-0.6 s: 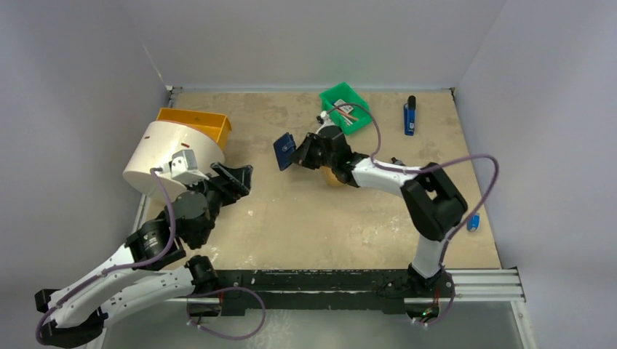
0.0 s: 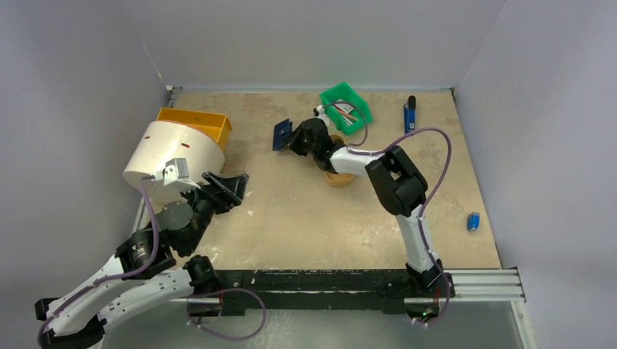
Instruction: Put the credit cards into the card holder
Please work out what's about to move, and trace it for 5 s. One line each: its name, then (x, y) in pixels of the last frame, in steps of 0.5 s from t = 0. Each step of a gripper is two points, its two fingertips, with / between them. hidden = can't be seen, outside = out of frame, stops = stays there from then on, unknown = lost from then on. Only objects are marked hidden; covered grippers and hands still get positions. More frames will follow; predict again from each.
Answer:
robot's left gripper: (231, 180)/(247, 175) (233, 183)/(249, 178) (233, 183)/(249, 179) (235, 185)/(251, 180) (237, 185)/(253, 180) (238, 186)/(254, 181) (241, 187)/(257, 182) (242, 187)/(258, 182) (237, 185)/(258, 180) (230, 164)/(253, 147) (253, 162)/(285, 151)
robot's right gripper: (283, 141)/(284, 142) (283, 145)/(284, 146) (283, 146)/(286, 147) (283, 147)/(290, 151) (287, 149)/(295, 153) (290, 149)/(298, 153) (286, 148)/(294, 151) (278, 149)/(285, 152) (280, 139)/(289, 140) (319, 133)/(335, 133) (357, 172)/(383, 172)

